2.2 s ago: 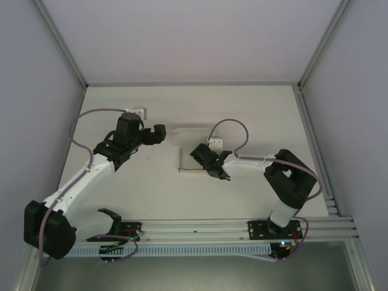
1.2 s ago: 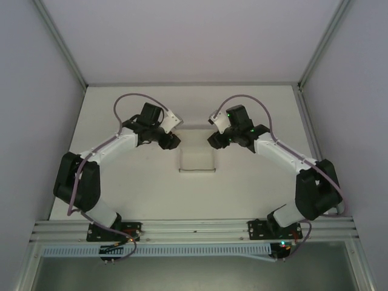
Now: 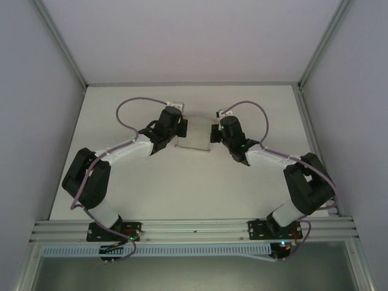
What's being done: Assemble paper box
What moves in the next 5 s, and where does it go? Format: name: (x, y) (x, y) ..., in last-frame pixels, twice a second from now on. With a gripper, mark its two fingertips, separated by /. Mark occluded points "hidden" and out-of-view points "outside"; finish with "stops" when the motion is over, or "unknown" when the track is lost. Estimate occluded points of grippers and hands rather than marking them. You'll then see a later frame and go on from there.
white paper box: (195, 133) (196, 136) (196, 140) (196, 143) (196, 144) (196, 144) (197, 144) (196, 146) (196, 146) (198, 148) (194, 147)
robot's left gripper: (181, 119)/(181, 119) (183, 120)/(183, 120) (184, 130)/(184, 130) (173, 145)/(186, 147) (159, 132)/(180, 130) (170, 134)/(186, 130) (180, 138)/(188, 136) (182, 138)/(185, 137) stops
robot's right gripper: (215, 124)/(215, 124) (215, 119)/(216, 119) (215, 131)/(216, 131) (215, 138)/(215, 138) (214, 140)/(215, 140) (214, 143)/(214, 143) (213, 153)/(217, 151) (216, 167)/(234, 161) (212, 141)/(231, 142) (206, 147)/(216, 149) (206, 144)/(220, 147)

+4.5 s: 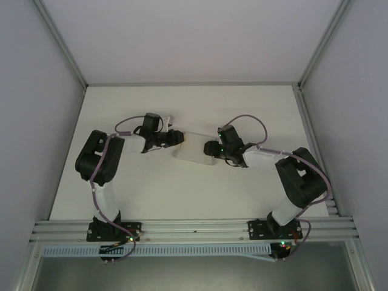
white paper box: (198, 148) (194, 147) (195, 146) (198, 144) (204, 144) (208, 144) (209, 148) (210, 150) (207, 154) (206, 157) (206, 158)
robot's left gripper: (182, 138)/(185, 137) (182, 138)/(183, 138) (178, 141)/(178, 140) (175, 142)/(180, 139) (184, 128)/(199, 139) (194, 139)/(206, 159) (194, 143)/(201, 157) (197, 148)/(201, 157) (193, 151)/(196, 159) (195, 156)/(197, 164) (195, 156)/(197, 164)
robot's right gripper: (206, 147)/(216, 149) (206, 144)/(221, 147) (203, 142)/(218, 149) (202, 138)/(207, 141) (215, 138)/(220, 144) (218, 138)/(221, 146) (219, 144)/(223, 151) (221, 137)/(229, 152) (249, 120)/(265, 130) (226, 137)/(243, 136) (223, 147)/(235, 145)

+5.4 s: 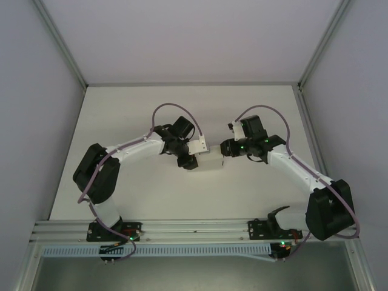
robot's left gripper: (195, 156)/(197, 164) (195, 156)/(197, 164) (194, 155)/(197, 163) (195, 152)/(198, 164) (195, 139)/(203, 158) (179, 135)/(191, 145) (184, 147)/(187, 149) (188, 147)/(188, 147) (188, 146)/(188, 146) (190, 150)/(190, 150) (193, 149)/(193, 149)
robot's right gripper: (221, 147)/(228, 146) (223, 146)/(223, 146) (222, 147)/(222, 147) (224, 151)/(224, 151) (224, 149)/(224, 149) (223, 148)/(223, 148) (223, 149)/(223, 149) (223, 148)/(223, 148) (223, 151)/(223, 151) (225, 154)/(225, 154) (226, 156)/(227, 156)

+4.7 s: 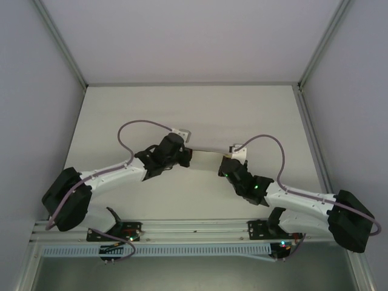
white paper box: (207, 161) (208, 163) (210, 164) (211, 165) (211, 167) (211, 169) stops
robot's left gripper: (191, 151)/(191, 151) (193, 150)/(193, 150) (195, 154)/(195, 154) (194, 155)/(194, 155) (194, 157)/(195, 157) (183, 167)/(195, 173) (177, 159)/(194, 160) (184, 165)/(196, 164) (190, 164)/(196, 164) (192, 164)/(194, 164) (193, 162)/(195, 162)
robot's right gripper: (226, 156)/(226, 156) (225, 157)/(228, 157) (217, 159)/(231, 160) (221, 151)/(238, 157) (226, 158)/(235, 163) (226, 159)/(231, 163) (226, 160)/(230, 163) (227, 160)/(230, 162) (225, 158)/(229, 161) (226, 160)/(233, 165) (231, 158)/(239, 162)

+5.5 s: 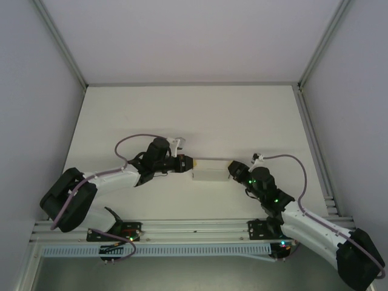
white paper box: (211, 170) (211, 170) (209, 165) (211, 168) (211, 168) (211, 164) (209, 157) stops
robot's left gripper: (194, 162)/(195, 162) (194, 162)/(195, 162) (192, 158)/(193, 158) (188, 155)/(199, 156) (151, 129)/(170, 127) (138, 139)/(158, 135) (134, 139)/(154, 135) (131, 139)/(152, 135) (130, 138)/(151, 134) (102, 138)/(124, 132) (104, 140)/(126, 138)
robot's right gripper: (230, 163)/(233, 164) (229, 163)/(230, 163) (227, 158)/(228, 158) (225, 159)/(242, 161) (206, 169)/(219, 151) (209, 173)/(213, 157) (206, 154)/(208, 144) (208, 164)/(207, 150) (199, 163)/(205, 140) (256, 133)/(280, 131) (258, 137)/(279, 138)

